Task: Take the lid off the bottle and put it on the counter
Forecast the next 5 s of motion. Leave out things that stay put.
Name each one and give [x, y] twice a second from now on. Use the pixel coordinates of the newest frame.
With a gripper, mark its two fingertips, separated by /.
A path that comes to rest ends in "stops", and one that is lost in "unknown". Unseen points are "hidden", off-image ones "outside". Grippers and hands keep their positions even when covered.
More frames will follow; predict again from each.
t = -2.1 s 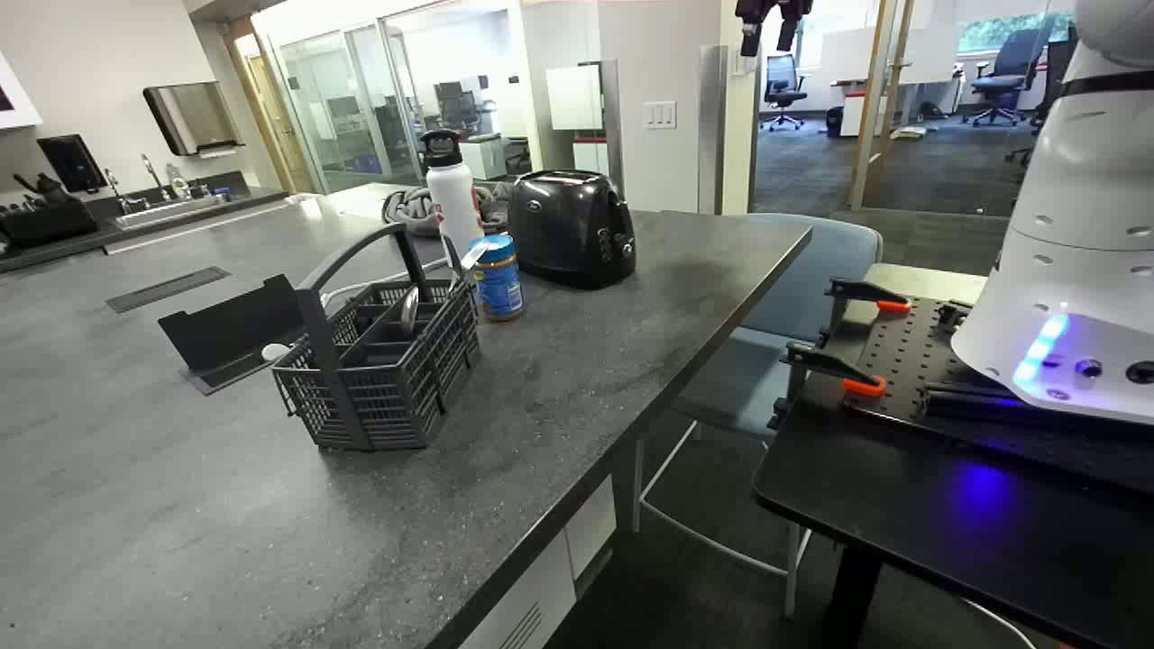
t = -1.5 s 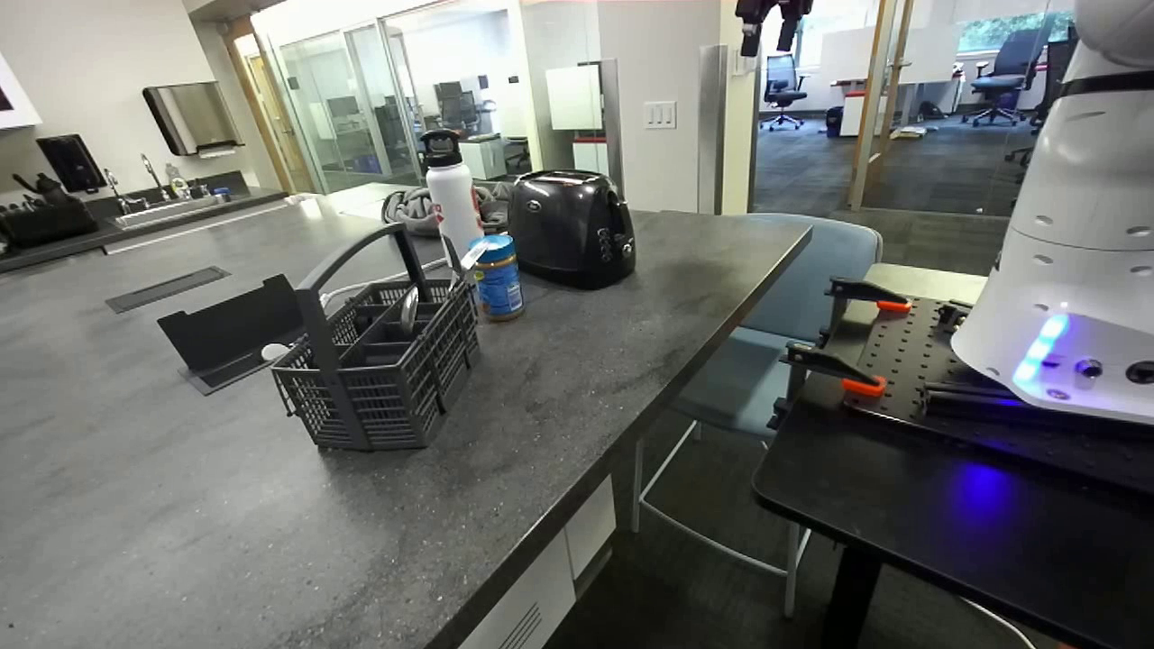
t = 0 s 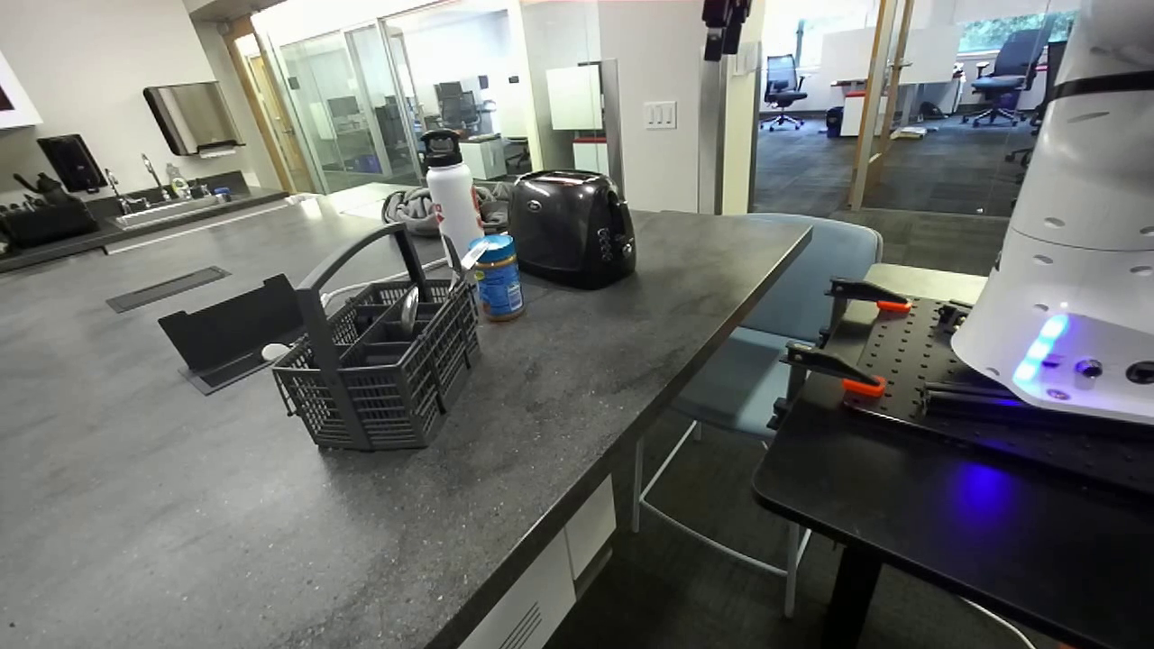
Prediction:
gripper: [727, 54]/[712, 61] [650, 74]/[655, 82] [648, 77]/[654, 85] [586, 121]/[607, 133] [523, 173]/[557, 186] [520, 180]/[555, 192] [512, 195]/[548, 207] [496, 209]/[530, 221] [484, 226]/[519, 236] [479, 239]/[512, 248] [473, 245]/[507, 254]

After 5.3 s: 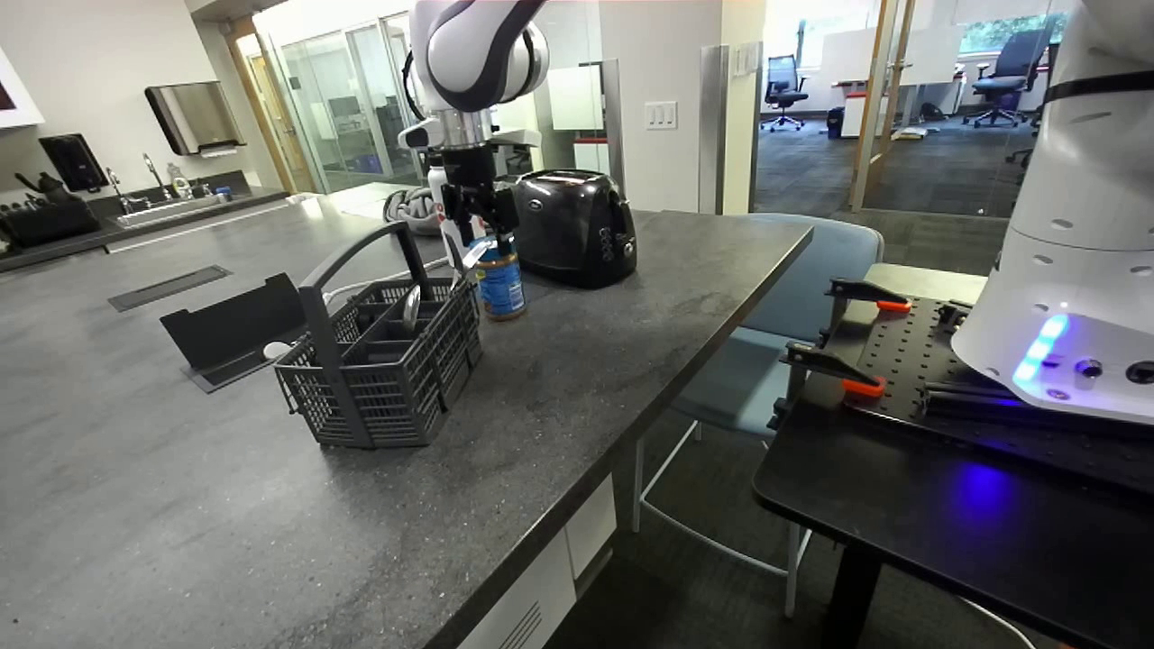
blue jar lid: [492, 247] [488, 247] [487, 247] [477, 225] [476, 201] [531, 176] [596, 188] [634, 224] [621, 265] [607, 301] [597, 320]
gripper: [471, 245]/[505, 254] [474, 250]/[503, 257] [472, 250]/[501, 257] [455, 228]/[486, 237] [458, 204]/[491, 212] [514, 176]/[553, 183] [581, 186]/[620, 203] [621, 224]/[657, 239] [612, 265]/[649, 278] [588, 302]/[625, 316] [577, 318]/[616, 332]

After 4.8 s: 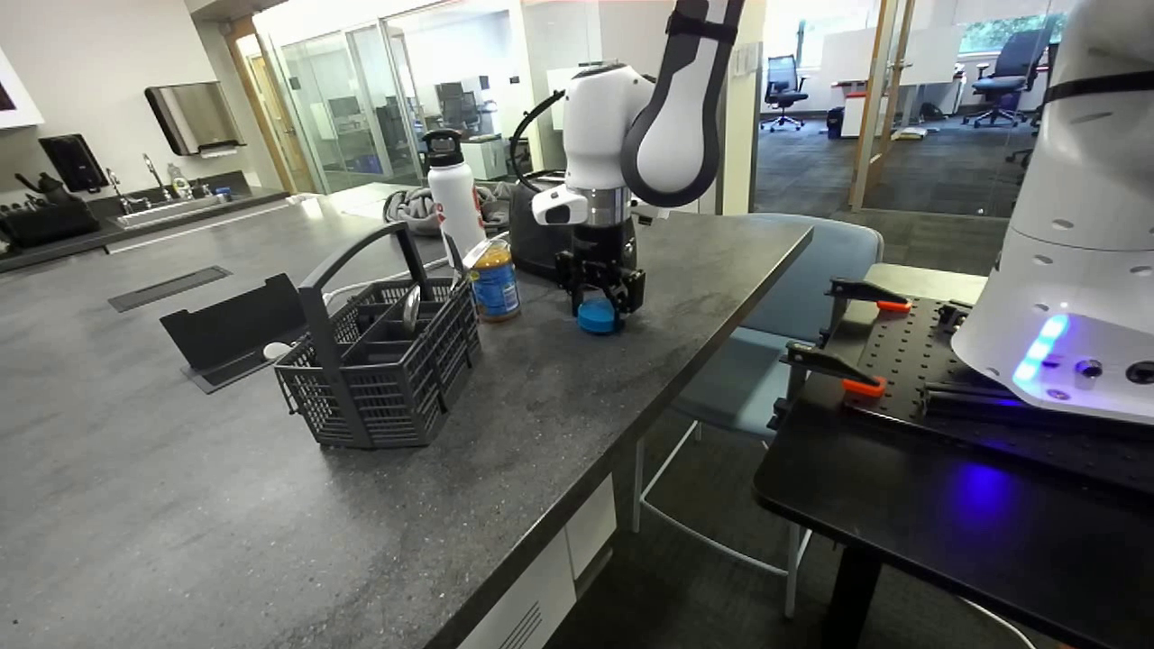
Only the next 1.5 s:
gripper: [580, 314]/[617, 328] [564, 316]/[611, 333] [531, 256]/[579, 277] [528, 182]/[576, 203]

